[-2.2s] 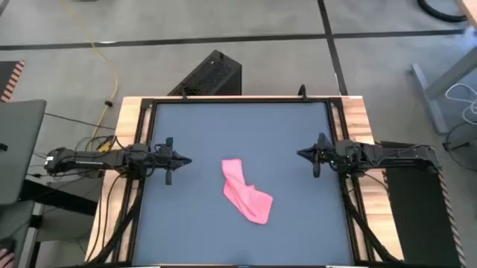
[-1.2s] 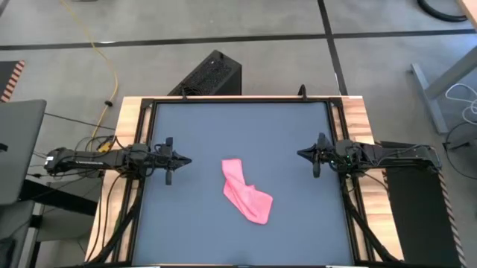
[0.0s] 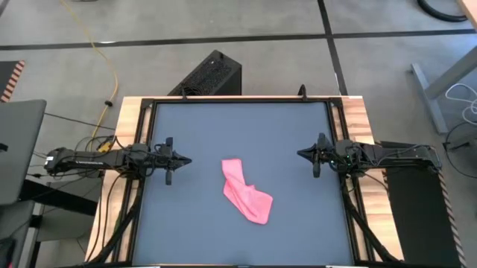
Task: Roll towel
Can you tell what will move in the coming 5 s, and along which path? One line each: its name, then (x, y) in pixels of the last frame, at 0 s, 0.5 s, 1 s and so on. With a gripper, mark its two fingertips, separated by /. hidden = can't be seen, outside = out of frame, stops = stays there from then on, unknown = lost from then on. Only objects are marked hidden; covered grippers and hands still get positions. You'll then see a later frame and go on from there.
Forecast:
robot's left gripper: (192, 161)/(192, 161) (192, 155)/(192, 155) (193, 156)/(193, 156) (204, 157)/(204, 157) (213, 155)/(213, 155) (215, 153)/(215, 153) (222, 158)/(223, 164) (224, 162)/(221, 170) (225, 163)/(221, 169) (228, 158)/(224, 165) (227, 160)/(225, 163)
robot's right gripper: (296, 153)/(296, 152) (295, 149)/(295, 148) (294, 137)/(294, 136) (277, 148)/(278, 147) (269, 181)/(269, 179) (261, 189)/(261, 188) (254, 192)/(253, 190) stops

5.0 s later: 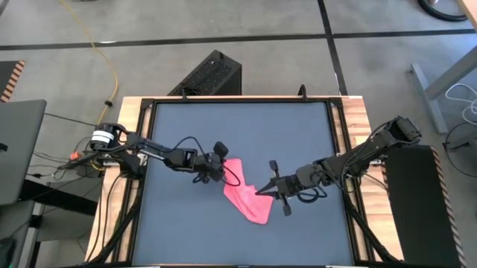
pink towel: (246, 194) (245, 193) (228, 173) (224, 140) (216, 143) (207, 152) (194, 152) (218, 165) (228, 161) (223, 162) (218, 159)
robot's left gripper: (227, 161)/(226, 163) (226, 161)/(226, 161) (215, 134)/(215, 134) (214, 122)/(214, 122) (203, 152)/(203, 152) (187, 135)/(187, 135) (191, 154)/(191, 154) (217, 124)/(217, 124) (201, 180)/(201, 180) (186, 143)/(186, 143) (184, 142)/(184, 142)
robot's right gripper: (256, 195)/(255, 193) (255, 194)/(255, 192) (254, 193)/(254, 192) (254, 193)/(254, 192) (254, 193)/(254, 191) (254, 192)/(253, 190) (254, 191)/(254, 190) (259, 189)/(259, 187) (262, 183)/(262, 181) (246, 189)/(245, 181) (233, 188)/(232, 180)

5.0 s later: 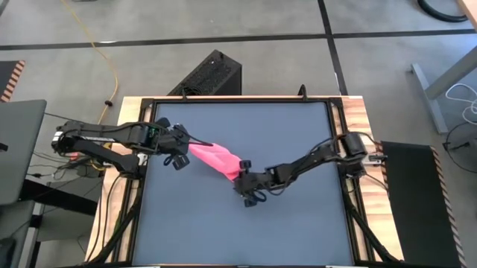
pink towel: (218, 159) (221, 158) (230, 172) (239, 187) (242, 191) (236, 192) (238, 199) (248, 207) stops
robot's left gripper: (184, 142)/(184, 142) (181, 135)/(181, 135) (176, 131)/(176, 131) (192, 172)/(192, 172) (194, 185)/(194, 185) (194, 208)/(194, 208) (194, 214)/(194, 214) (198, 211)/(198, 211) (198, 209)/(198, 209) (199, 209)/(199, 209) (202, 206)/(202, 206)
robot's right gripper: (233, 188)/(232, 180) (242, 177)/(242, 176) (270, 184)/(270, 183) (280, 204)/(279, 200) (262, 194)/(261, 185) (241, 189)/(240, 182) (246, 204)/(246, 204) (266, 221)/(265, 218) (256, 196)/(256, 191) (257, 204)/(258, 200) (258, 191)/(258, 191)

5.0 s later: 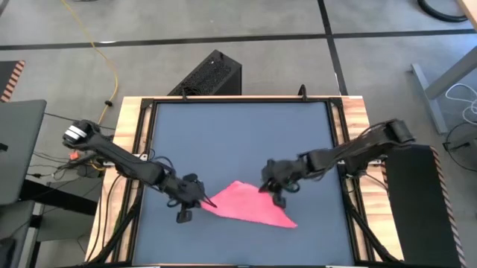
pink towel: (249, 205) (250, 178) (248, 168) (245, 182) (241, 183) (237, 168) stops
robot's left gripper: (202, 206)/(202, 206) (196, 129)/(196, 129) (203, 182)/(203, 182) (204, 202)/(204, 202) (202, 200)/(202, 200) (204, 189)/(204, 189) (204, 192)/(204, 192) (204, 192)/(204, 192) (203, 199)/(203, 199) stops
robot's right gripper: (258, 191)/(258, 191) (263, 119)/(263, 119) (274, 193)/(273, 193) (273, 218)/(272, 209) (269, 183)/(270, 178) (261, 150)/(262, 145) (256, 175)/(256, 171) (258, 188)/(258, 187) (265, 209)/(265, 206) (263, 181)/(267, 173) (256, 187)/(259, 181)

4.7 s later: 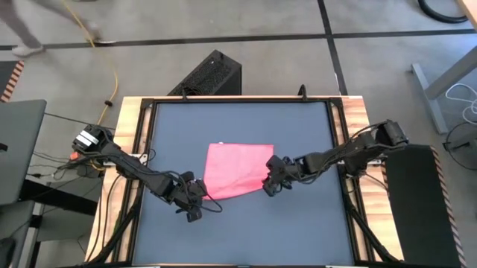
pink towel: (237, 169) (238, 170) (245, 186) (245, 186) (245, 186) (245, 186) (247, 185) (253, 178) (254, 175) (253, 179) (252, 181)
robot's left gripper: (203, 198)/(203, 198) (203, 198)/(203, 198) (203, 199)/(203, 199) (204, 201)/(204, 201) (204, 202)/(204, 202) (204, 202)/(204, 202) (206, 203)/(206, 203) (225, 173)/(225, 173) (226, 156)/(226, 156) (217, 176)/(217, 176) (216, 185)/(216, 185)
robot's right gripper: (261, 182)/(267, 175) (259, 193)/(260, 191) (281, 225)/(280, 219) (260, 210)/(261, 203) (254, 214)/(253, 207) (256, 216)/(255, 211) (265, 220)/(265, 220) (281, 181)/(281, 181) (283, 162)/(283, 162) (275, 179)/(275, 178) (274, 201)/(274, 201)

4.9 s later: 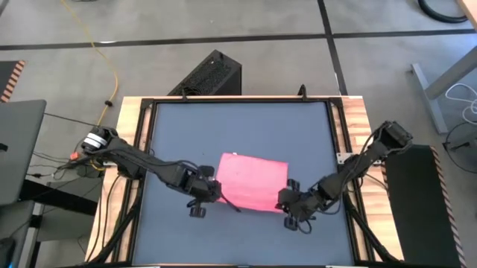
pink towel: (252, 182) (252, 176) (252, 174) (253, 173) (253, 173) (248, 174) (243, 177) (240, 180) (237, 181) (233, 182) (233, 183)
robot's left gripper: (214, 194)/(214, 194) (221, 162)/(221, 162) (222, 159)/(222, 159) (219, 151)/(219, 152) (231, 174)/(230, 178) (225, 185)/(224, 188) (210, 175)/(210, 175) (219, 175)/(219, 175) (212, 191)/(212, 191) (203, 191)/(203, 192) (207, 185)/(207, 190)
robot's right gripper: (274, 207)/(274, 206) (280, 173)/(281, 172) (281, 165)/(281, 165) (280, 163)/(282, 160) (280, 163)/(282, 159) (271, 168)/(273, 165) (272, 178)/(273, 175) (266, 193)/(266, 190) (264, 178)/(264, 175) (260, 180)/(260, 177) (260, 189)/(260, 187)

